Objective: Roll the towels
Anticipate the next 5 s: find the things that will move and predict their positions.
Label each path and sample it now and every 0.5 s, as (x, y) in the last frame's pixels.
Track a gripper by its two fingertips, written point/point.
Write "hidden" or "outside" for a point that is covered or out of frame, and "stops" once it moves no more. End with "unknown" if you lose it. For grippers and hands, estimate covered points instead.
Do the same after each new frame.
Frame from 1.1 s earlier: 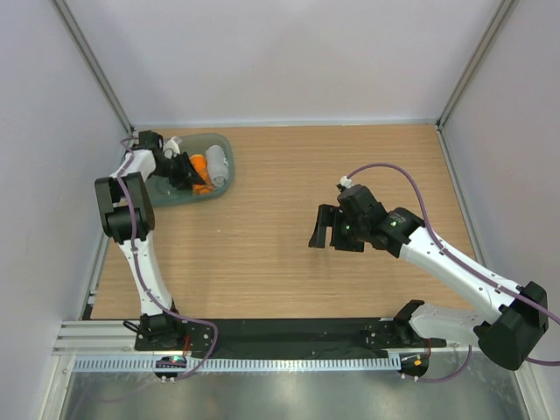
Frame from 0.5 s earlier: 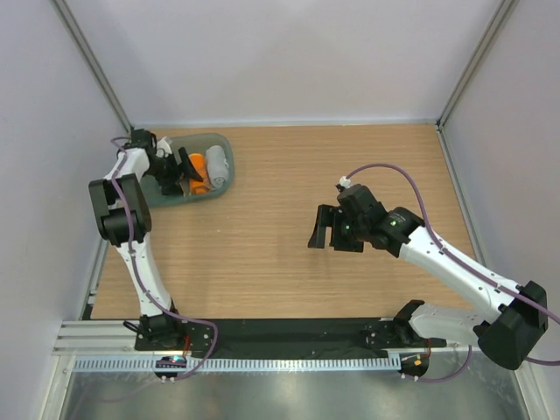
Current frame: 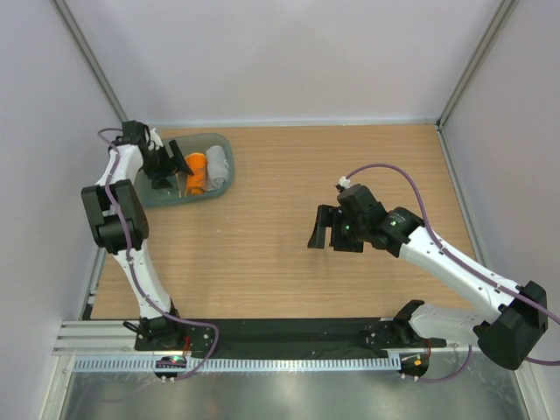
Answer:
robot's left gripper: (174, 185)/(193, 173) (171, 175)/(192, 162) (200, 205)/(229, 202) (172, 214)/(205, 211) (166, 221)/(197, 215) (168, 220)/(198, 216) (170, 211)/(199, 207) (170, 210)/(200, 207) (167, 206)/(196, 201) stops
robot's right gripper: (310, 245)/(334, 248) (309, 243)/(333, 245) (308, 239)/(336, 233) (312, 230)/(341, 223) (316, 234)/(345, 227) (318, 236)/(347, 229) (313, 236)/(342, 230) (320, 217)/(351, 208) (375, 197)/(406, 202) (385, 209)/(414, 216) (377, 205)/(405, 210)

